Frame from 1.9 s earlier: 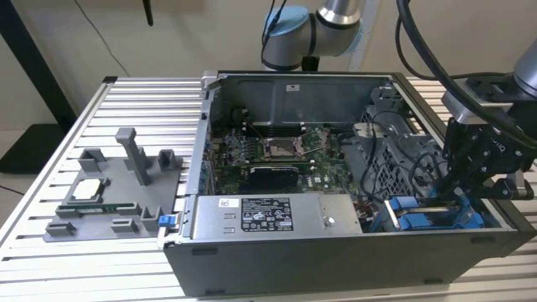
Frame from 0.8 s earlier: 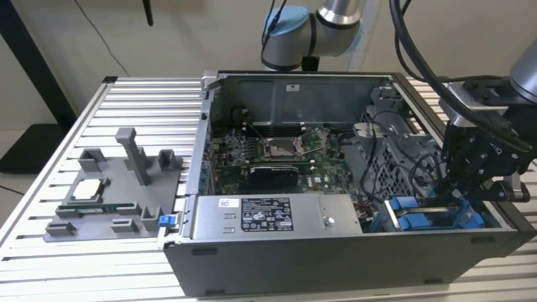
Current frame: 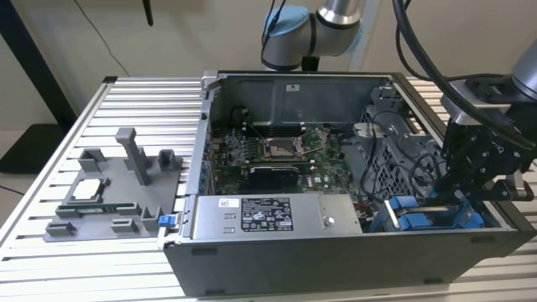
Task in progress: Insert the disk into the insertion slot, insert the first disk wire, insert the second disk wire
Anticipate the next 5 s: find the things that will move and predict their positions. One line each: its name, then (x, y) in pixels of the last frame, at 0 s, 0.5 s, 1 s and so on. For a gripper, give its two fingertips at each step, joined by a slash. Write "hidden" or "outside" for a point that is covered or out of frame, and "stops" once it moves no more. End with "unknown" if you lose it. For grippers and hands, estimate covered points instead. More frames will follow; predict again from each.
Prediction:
gripper: (437, 166)/(466, 217) (439, 162)/(470, 213) (442, 158)/(474, 209) (444, 155)/(477, 206) (446, 150)/(478, 202) (444, 147)/(476, 197) (445, 145)/(477, 195) (447, 143)/(480, 192) (450, 143)/(483, 191) (454, 142)/(488, 191) (458, 142)/(493, 190)

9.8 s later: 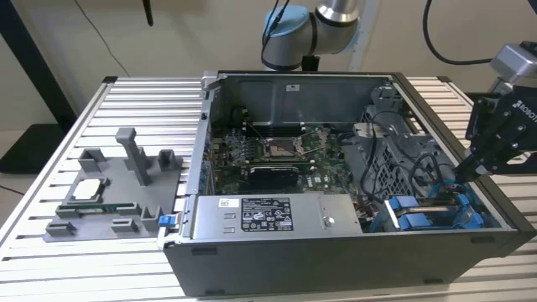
gripper: (454, 148)/(488, 195) (453, 147)/(486, 195) (453, 148)/(487, 195) (454, 148)/(487, 196) (453, 149)/(487, 197) (452, 151)/(485, 199) (452, 152)/(485, 200) (453, 154)/(486, 202) (455, 155)/(488, 204) (464, 182)/(464, 182) (467, 178)/(467, 178)

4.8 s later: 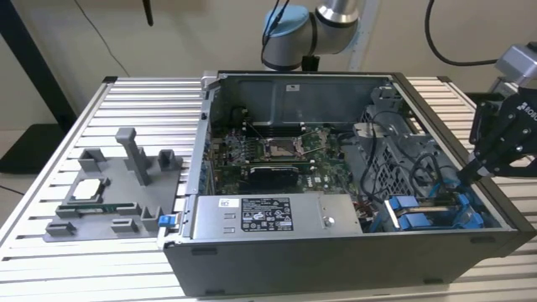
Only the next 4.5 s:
gripper: (465, 179)/(465, 179) (458, 149)/(494, 199) (459, 149)/(495, 199) (462, 149)/(499, 199) (462, 149)/(500, 198) (461, 148)/(498, 197) (460, 148)/(497, 197) (460, 146)/(496, 195) (459, 146)/(494, 195) (457, 145)/(491, 194)

